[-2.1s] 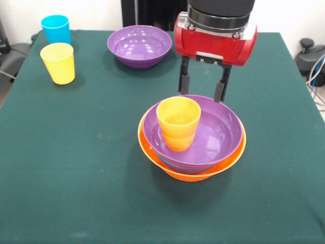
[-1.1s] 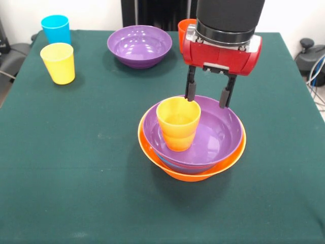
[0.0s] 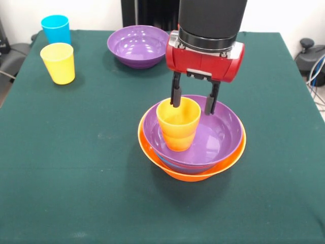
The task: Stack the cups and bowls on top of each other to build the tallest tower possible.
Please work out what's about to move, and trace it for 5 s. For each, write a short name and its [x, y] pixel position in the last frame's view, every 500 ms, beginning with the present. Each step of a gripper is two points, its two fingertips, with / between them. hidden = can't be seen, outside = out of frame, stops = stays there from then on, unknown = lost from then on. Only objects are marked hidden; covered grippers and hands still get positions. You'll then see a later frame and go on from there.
gripper: [207, 113]/[182, 107] [208, 121]/[182, 115] [209, 122]/[183, 117] [209, 123]/[183, 117] [209, 125]/[183, 119] [210, 128]/[183, 122] [223, 127]/[197, 121] [242, 124]/[216, 119] [243, 124]/[217, 119] [240, 127]/[214, 122] [239, 127]/[213, 122]

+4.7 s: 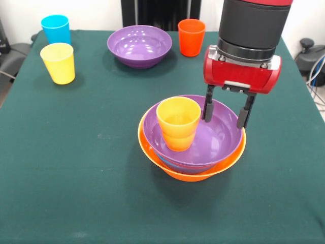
gripper: [240, 127]/[214, 122] [237, 127]/[211, 122] [221, 126]/[196, 120] [206, 123]/[182, 117] [201, 124]/[178, 118] [201, 127]/[178, 121] [203, 128]/[180, 122] [203, 128]/[180, 122] [203, 132]/[180, 126] [205, 134]/[181, 128] [208, 134]/[184, 128]

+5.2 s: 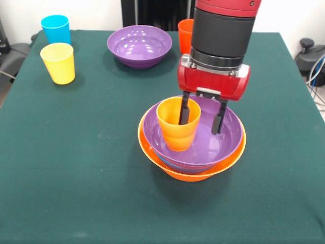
yellow-orange plastic cup: [178, 123] [179, 127] [180, 128] [180, 128] [180, 128] [180, 128] [180, 128] [180, 128] [175, 129] [172, 129] [172, 129]
gripper: [214, 133]/[190, 127] [226, 131]/[202, 126] [227, 131]/[203, 126] [227, 131]/[203, 126] [227, 131]/[203, 126] [223, 132]/[199, 126] [220, 131]/[196, 126] [218, 131]/[194, 126] [202, 129]/[197, 128] [194, 129]/[194, 129] [194, 129]/[194, 129]

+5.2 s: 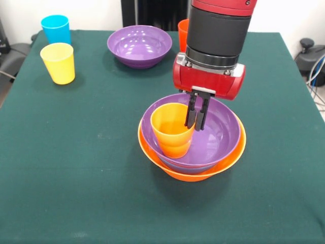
yellow-orange plastic cup: [173, 129] [177, 129] [179, 131] [190, 134] [200, 133] [204, 133] [201, 133] [198, 133] stops
gripper: [196, 129]/[196, 129] [201, 129]/[201, 129] [201, 130]/[201, 130] [212, 132]/[212, 132] [226, 131]/[226, 131] [229, 130]/[229, 130] [227, 131]/[227, 131] [221, 131]/[221, 131] [221, 131]/[221, 131] [222, 131]/[222, 131] [221, 135]/[221, 135]

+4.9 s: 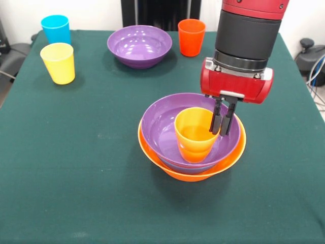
yellow-orange plastic cup: [197, 134] [196, 134] [195, 134] [189, 134] [177, 133] [177, 131] [179, 130] [179, 130] [179, 129] [182, 128] [187, 126]
gripper: [222, 134]/[222, 134] [221, 134]/[221, 134] [221, 134]/[221, 134] [214, 135]/[214, 135] [199, 133]/[199, 133] [201, 131]/[201, 131] [202, 130]/[202, 130] [203, 130]/[203, 130] [203, 129]/[203, 129] [204, 129]/[204, 129] [212, 125]/[212, 125]

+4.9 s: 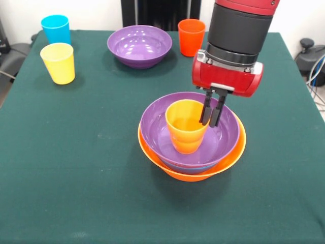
gripper: [211, 126]/[211, 126] [214, 125]/[214, 125] [213, 125]/[213, 125] [223, 128]/[200, 122] [223, 128]/[200, 122] [216, 117]/[193, 111] [192, 96]/[169, 89] [187, 79]/[166, 73] [180, 70]/[161, 64] [168, 62]/[149, 56] [170, 51]/[151, 46]

